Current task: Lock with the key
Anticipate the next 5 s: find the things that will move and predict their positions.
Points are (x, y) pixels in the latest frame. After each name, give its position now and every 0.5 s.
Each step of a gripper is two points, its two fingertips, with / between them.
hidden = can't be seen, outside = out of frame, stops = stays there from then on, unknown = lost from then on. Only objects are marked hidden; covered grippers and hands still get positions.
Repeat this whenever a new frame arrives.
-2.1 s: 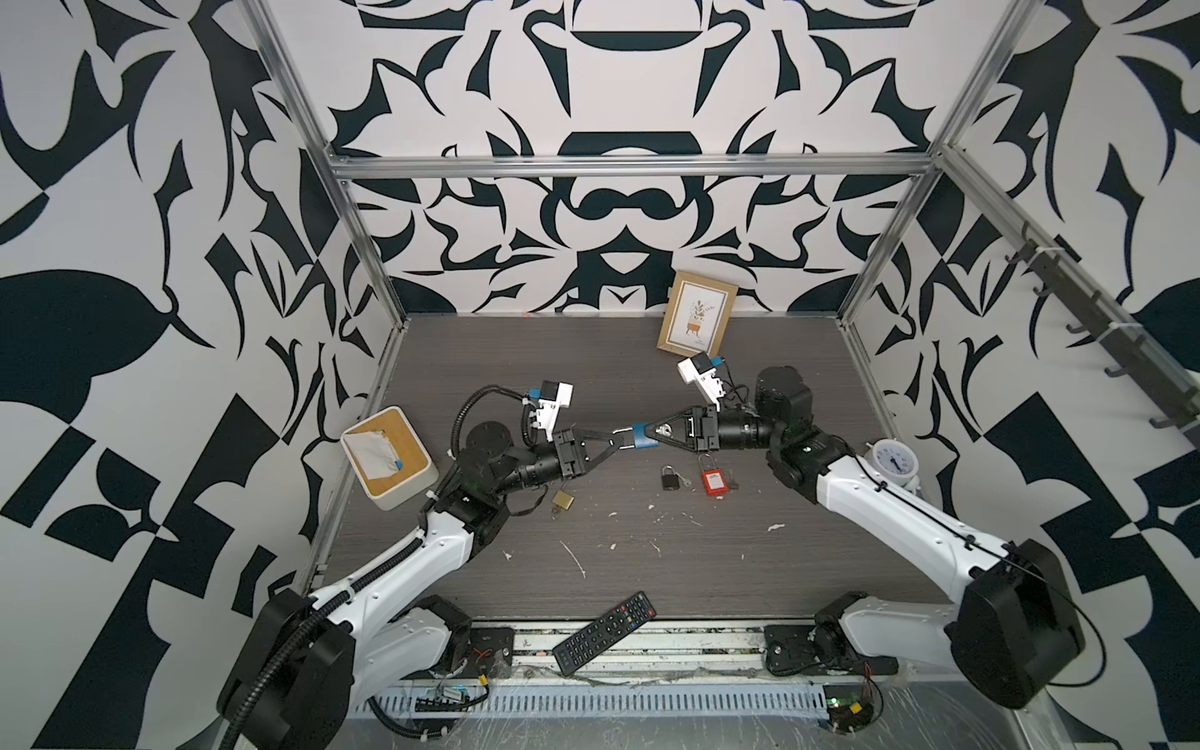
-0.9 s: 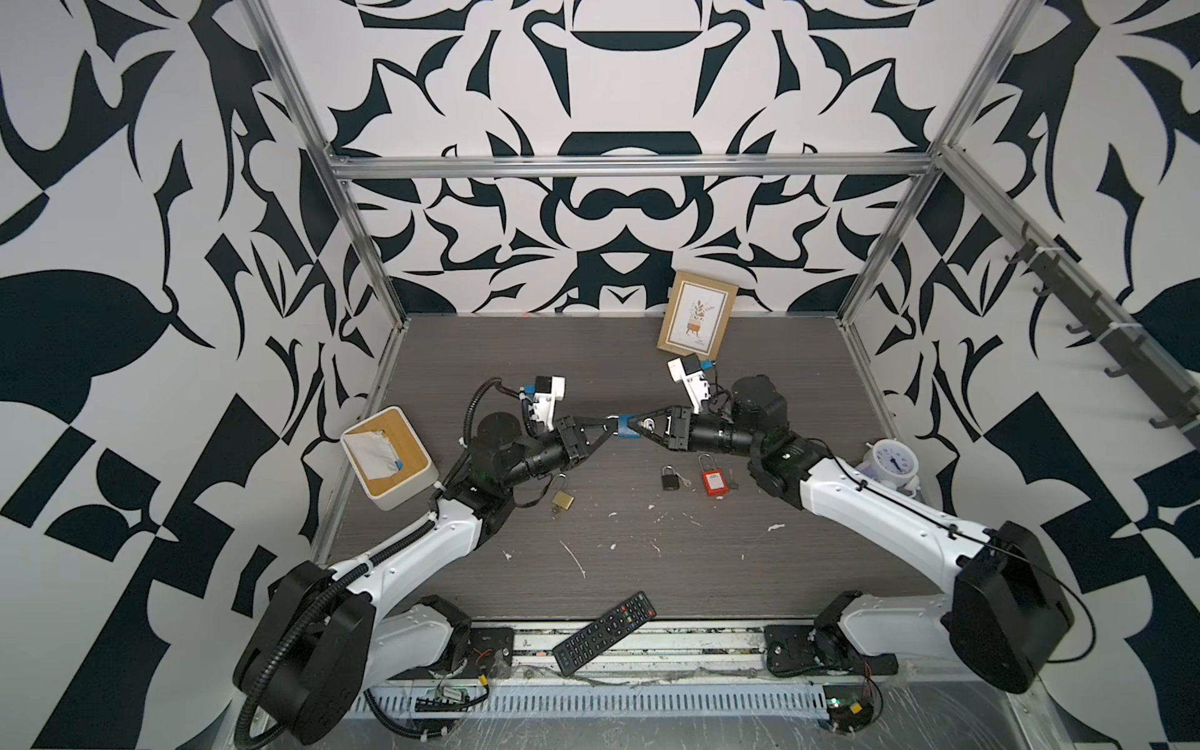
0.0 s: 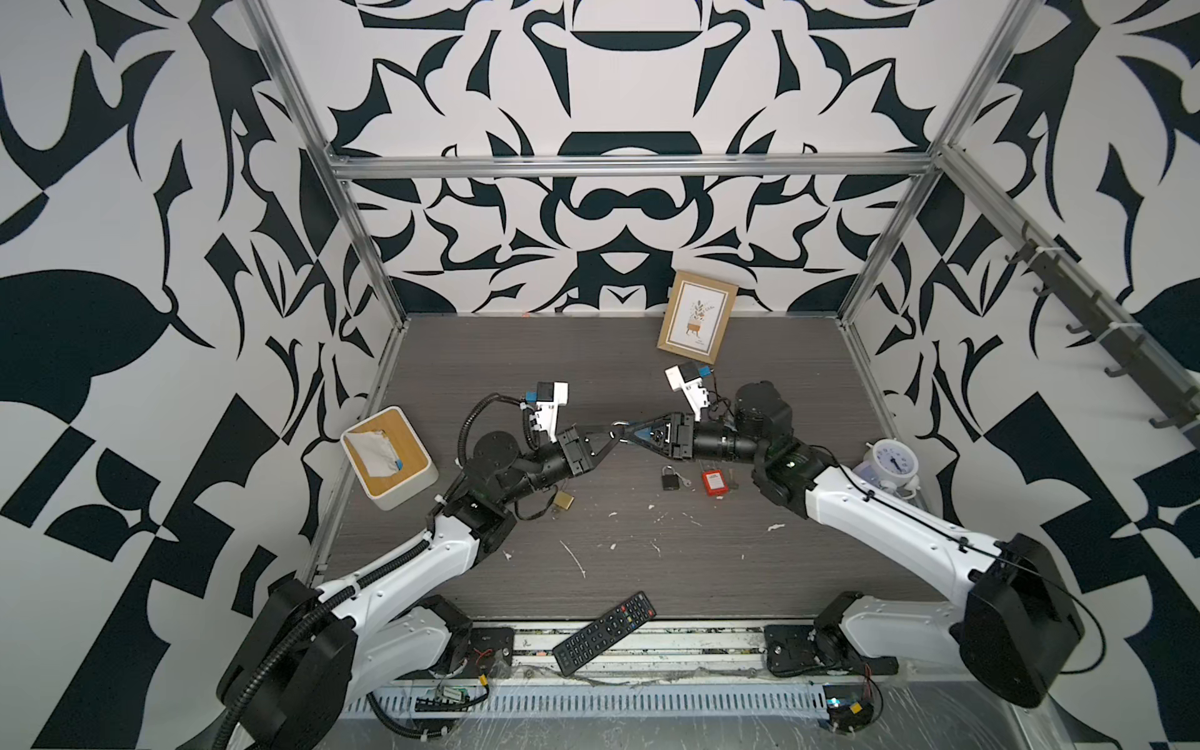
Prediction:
robot's right gripper: (627, 432)/(632, 434) (654, 422)/(659, 427) (641, 425)/(643, 428) (637, 425)/(638, 426) (633, 428)/(633, 429) (634, 426)/(636, 430) (652, 416)/(654, 419) (650, 419)/(651, 421) (642, 426)/(643, 427) (641, 429)/(642, 429) (654, 432)/(655, 432)

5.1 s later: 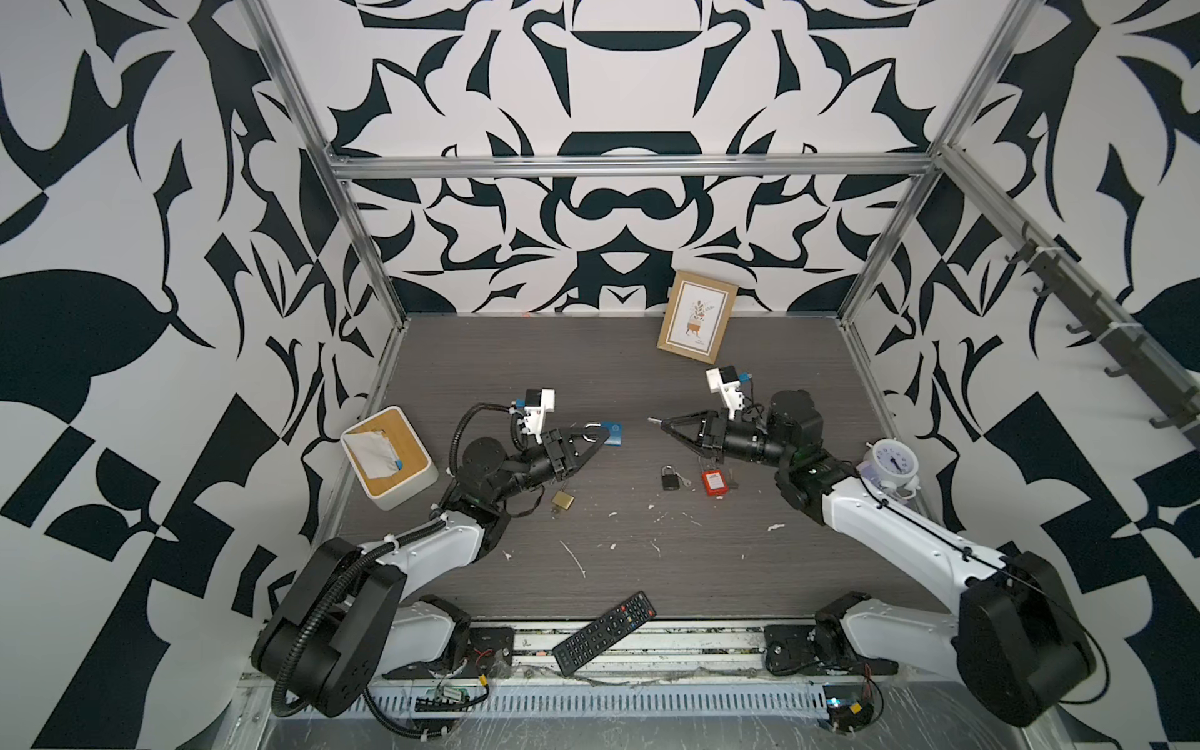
blue padlock: (607, 433) (609, 437) (607, 448) (607, 450) (614, 457) (618, 462) (615, 463) (619, 471) (623, 477) stops
robot's left gripper: (608, 435)/(609, 433) (607, 439)/(609, 437) (605, 448)/(608, 447) (606, 450)/(608, 448) (613, 456)/(615, 455) (619, 462)/(621, 461) (618, 460)/(621, 455) (563, 442)/(587, 427) (554, 458)/(584, 443) (546, 465)/(579, 453) (540, 472)/(571, 464)
robot's right gripper: (661, 426)/(661, 427) (648, 472)/(649, 473) (646, 486)/(646, 487) (647, 475)/(658, 484) (646, 449)/(657, 455) (623, 456)/(627, 458) (624, 453)/(625, 455) (636, 466)/(639, 468) (632, 472)/(635, 475) (637, 479)/(646, 488) (648, 473)/(656, 479)

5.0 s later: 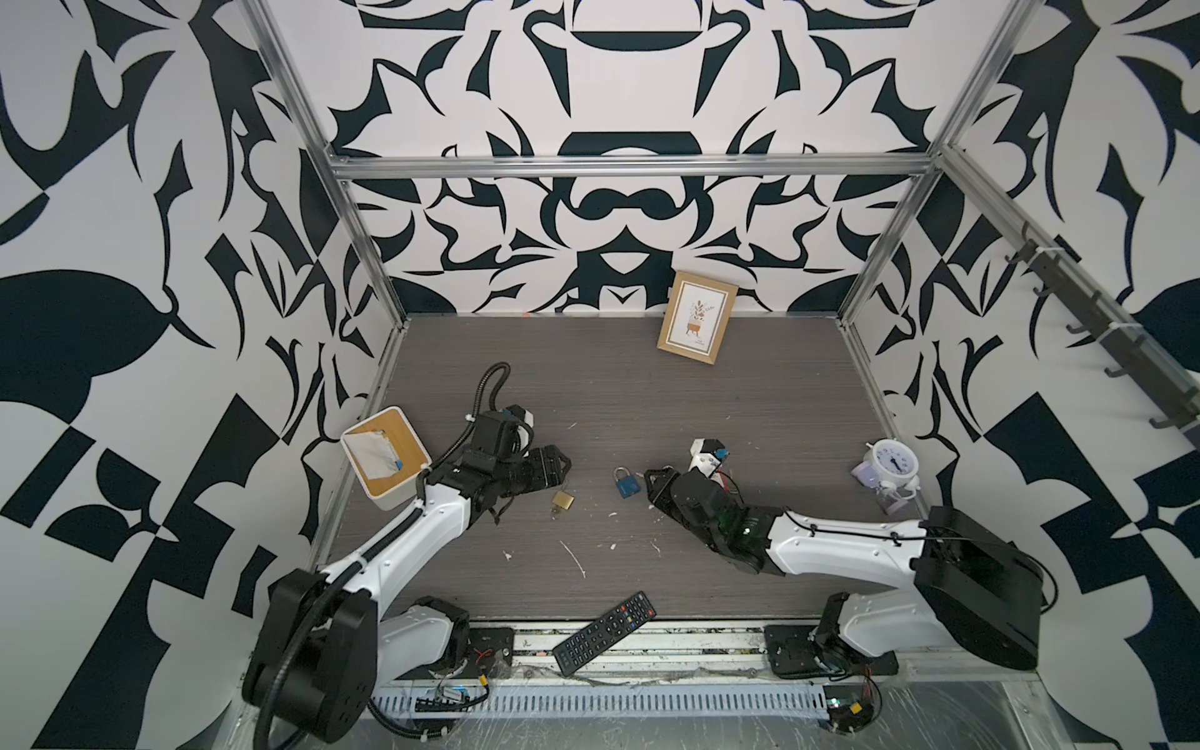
robot's left gripper: (540, 472)/(571, 464) (551, 478)/(573, 474) (563, 476)/(577, 474) (559, 480)/(577, 477) (555, 492)/(574, 487) (560, 496)/(579, 489) (563, 508)/(586, 501) (523, 479)/(556, 467) (501, 497)/(534, 481) stops
robot's right gripper: (648, 473)/(656, 479) (648, 478)/(655, 483) (643, 482)/(651, 487) (616, 482)/(623, 485) (595, 485)/(601, 487) (598, 483)/(604, 486) (614, 479)/(622, 482) (568, 489)/(590, 484) (575, 501)/(599, 492) (571, 504)/(594, 494) (568, 505)/(589, 496)

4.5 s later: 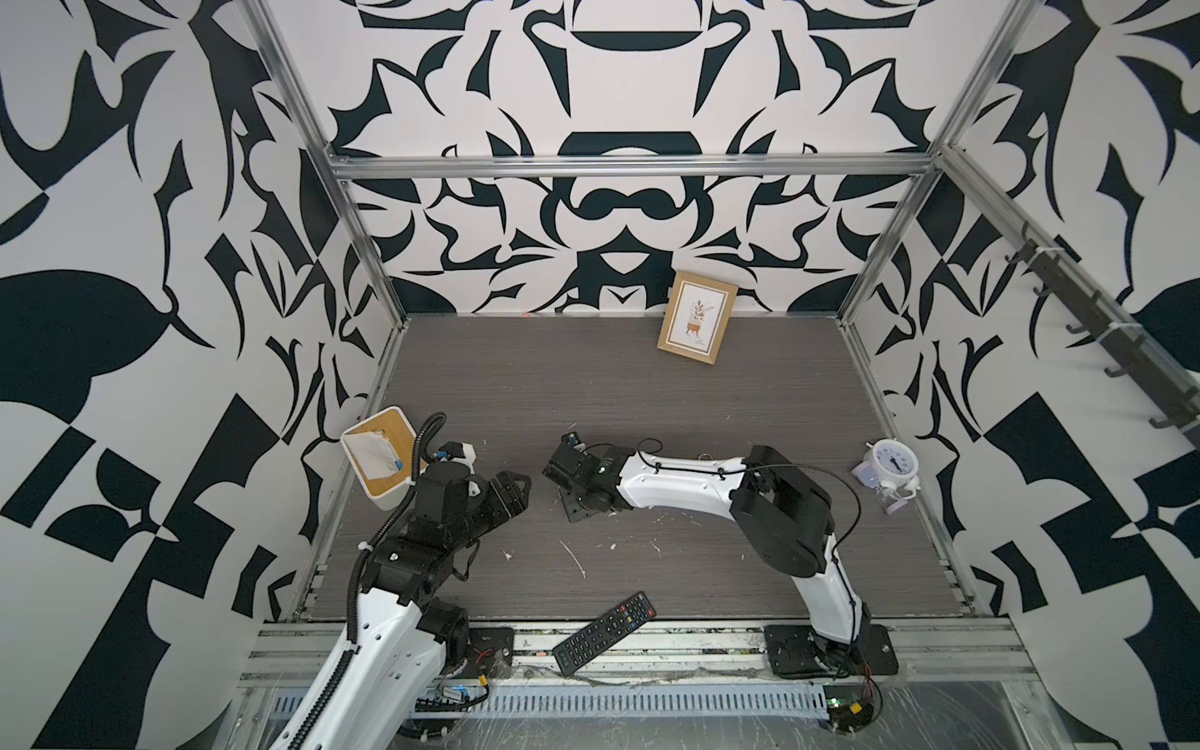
robot's left gripper: (498, 499)/(529, 480) (498, 503)/(528, 484) (501, 506)/(530, 487) (517, 500)/(543, 483) (562, 486)/(587, 479) (573, 474)/(593, 471) (585, 479)/(598, 476) (595, 471)/(605, 467) (601, 471)/(604, 470) (601, 459)/(603, 457) (598, 431)/(600, 429)
robot's right gripper: (571, 504)/(594, 494) (568, 505)/(589, 496) (573, 503)/(587, 497) (585, 510)/(598, 502) (591, 488)/(604, 479) (597, 495)/(610, 486) (603, 487)/(615, 478) (606, 487)/(618, 477) (608, 483)/(620, 473) (607, 477)/(629, 460) (617, 475)/(634, 455)

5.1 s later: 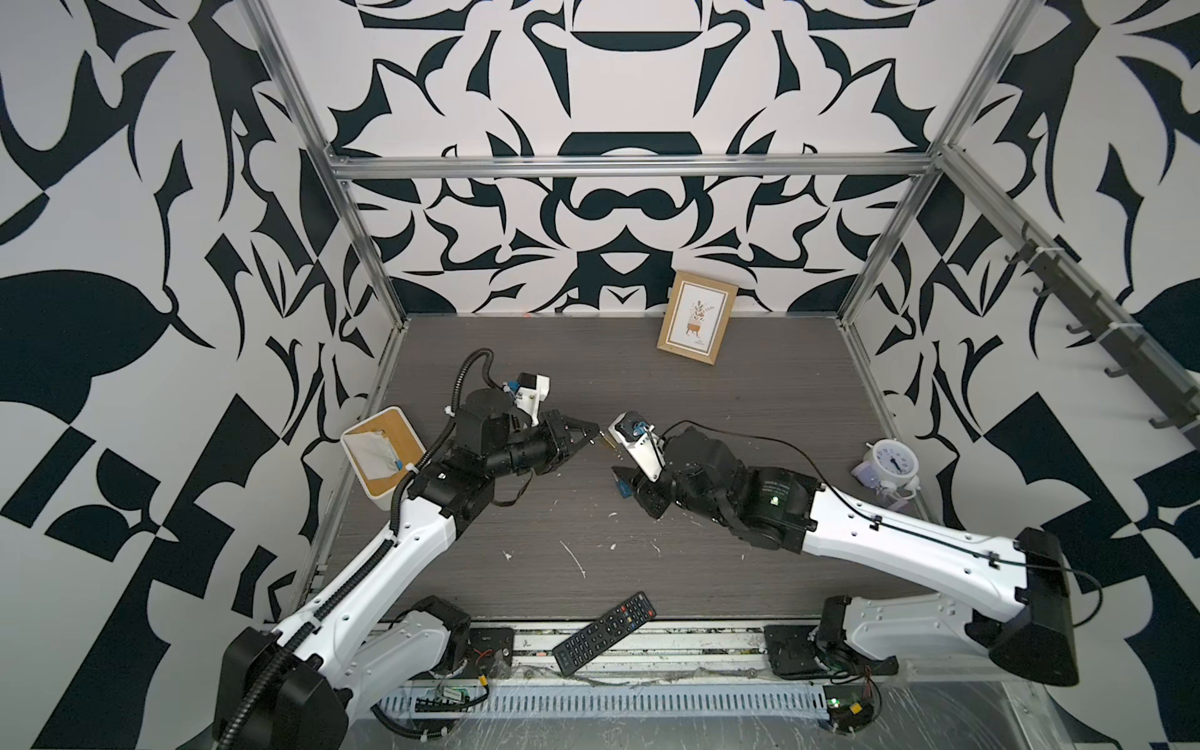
brass padlock: (606, 437) (602, 442) (602, 439) (604, 440) (604, 439) (605, 439) (617, 444) (623, 454) (626, 462) stops
robot's left gripper: (597, 431)/(599, 429) (591, 431)/(593, 429) (595, 434)/(596, 432) (595, 438)/(596, 436) (596, 434)/(597, 432) (596, 434)/(598, 432) (558, 446)/(586, 435) (567, 466)/(589, 460) (588, 444)/(599, 438) (607, 457)/(615, 452) (606, 458)/(610, 456)
robot's right gripper: (614, 469)/(629, 451) (602, 459)/(613, 445) (600, 450)/(610, 440) (600, 450)/(608, 442) (600, 451)/(607, 443) (604, 450)/(607, 448) (626, 445)/(627, 444) (629, 467)/(629, 466) stops

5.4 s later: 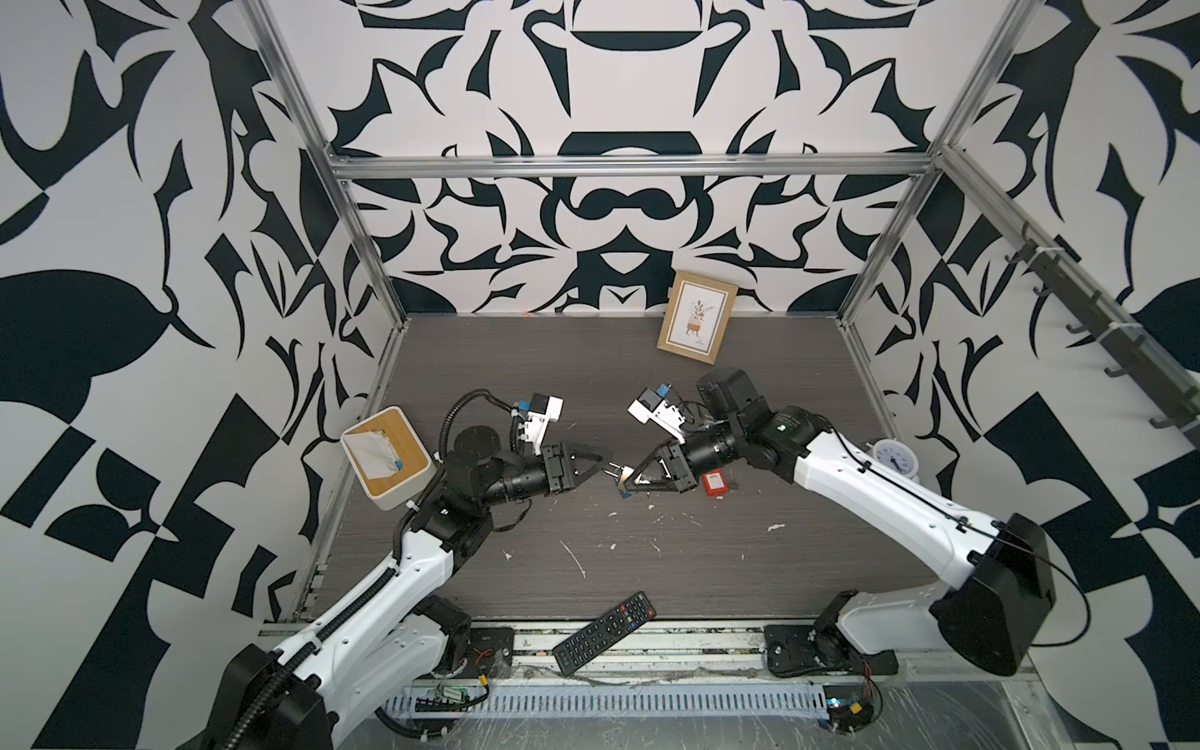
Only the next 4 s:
robot's right gripper: (626, 485)/(627, 484) (624, 482)/(624, 481) (620, 468)/(620, 468) (621, 473)/(621, 473) (621, 475)/(622, 474) (621, 474)/(621, 474) (618, 471)/(618, 471) (618, 467)/(618, 466) (613, 457)/(613, 457)

